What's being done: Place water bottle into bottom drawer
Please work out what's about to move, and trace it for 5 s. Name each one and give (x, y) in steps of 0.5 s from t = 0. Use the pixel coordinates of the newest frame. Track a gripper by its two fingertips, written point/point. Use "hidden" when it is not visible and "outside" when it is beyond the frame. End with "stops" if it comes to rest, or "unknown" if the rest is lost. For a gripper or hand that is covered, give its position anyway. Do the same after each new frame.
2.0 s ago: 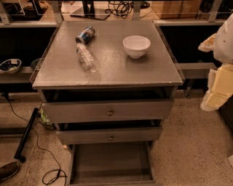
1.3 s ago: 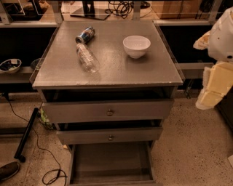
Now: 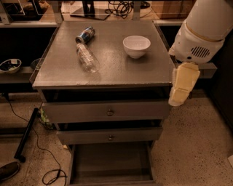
robot gripper with yellow fingers: (174, 104)/(169, 53) (169, 101)/(165, 53) (160, 95)/(159, 51) (149, 86)/(151, 47) (136, 80)/(141, 45) (127, 74)/(135, 43) (120, 72)/(131, 43) (105, 63)/(122, 37) (94, 56)/(114, 33) (86, 51)/(108, 29) (79, 50)/(102, 29)

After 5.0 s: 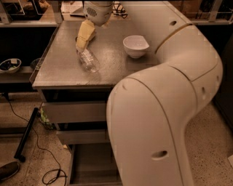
robot gripper with yellow fingers: (79, 50)/(102, 29) (73, 52)/(96, 32) (69, 55)/(92, 36) (67, 58)/(91, 39) (67, 59)/(92, 41) (68, 61)/(92, 43) (67, 64)/(92, 46) (68, 64)/(90, 50) (75, 64)/(86, 54) (76, 63)/(84, 55) (76, 64)/(83, 56)

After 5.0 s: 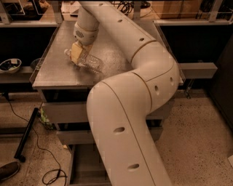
clear plastic water bottle: (85, 61) (86, 59) (91, 54) (100, 52) (104, 50) (110, 52) (114, 57) (118, 67) (122, 77) (123, 91) (123, 101)
robot gripper with yellow fingers: (76, 64)/(83, 56) (77, 62)/(84, 53) (81, 56)/(88, 48) (90, 53)/(96, 46) (94, 50)/(100, 44) (99, 54)/(106, 46) (103, 60)/(110, 52) (106, 69)/(113, 61) (110, 78)/(116, 70) (110, 93)/(117, 84) (110, 104)/(118, 94)

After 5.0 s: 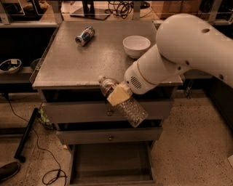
clear plastic water bottle: (123, 101) (124, 114) (124, 126) (124, 131) (122, 137) (119, 141) (117, 146) (117, 150) (116, 154) (116, 159) (116, 161)
robot gripper with yellow fingers: (110, 104)/(118, 94) (111, 116)/(118, 106) (112, 128)/(119, 118) (111, 133)/(118, 124) (110, 138)/(117, 129) (108, 142)/(115, 134) (106, 147)/(113, 139) (105, 150)/(113, 142) (106, 154)/(113, 146) (106, 159)/(113, 152) (106, 161)/(114, 154)

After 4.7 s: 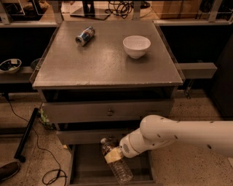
clear plastic water bottle: (116, 161) (116, 162) (116, 161) (116, 161) (116, 162) (118, 166) (119, 169) (120, 174) (120, 175) (119, 175) (117, 170)
robot gripper with yellow fingers: (106, 161)/(114, 154) (106, 161)/(114, 154) (107, 160)/(114, 153) (107, 159)/(114, 153) (107, 161)/(114, 154) (109, 164)/(116, 158) (111, 167)/(118, 162) (113, 172)/(119, 166) (113, 174)/(119, 169) (112, 173)/(118, 168) (110, 167)/(116, 162)

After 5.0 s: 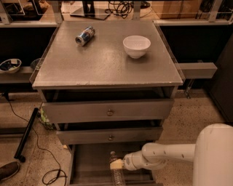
clear plastic water bottle: (117, 170) (112, 167) (110, 165) (109, 165) (109, 165) (108, 163) (107, 162) (106, 163) (108, 166) stops
robot gripper with yellow fingers: (110, 167)/(116, 162) (106, 165)/(111, 160) (104, 163)/(109, 159) (103, 162)/(108, 158) (103, 162)/(108, 158) (102, 161)/(108, 156) (101, 159)/(107, 155) (101, 159)/(106, 155) (103, 163)/(108, 159) stops

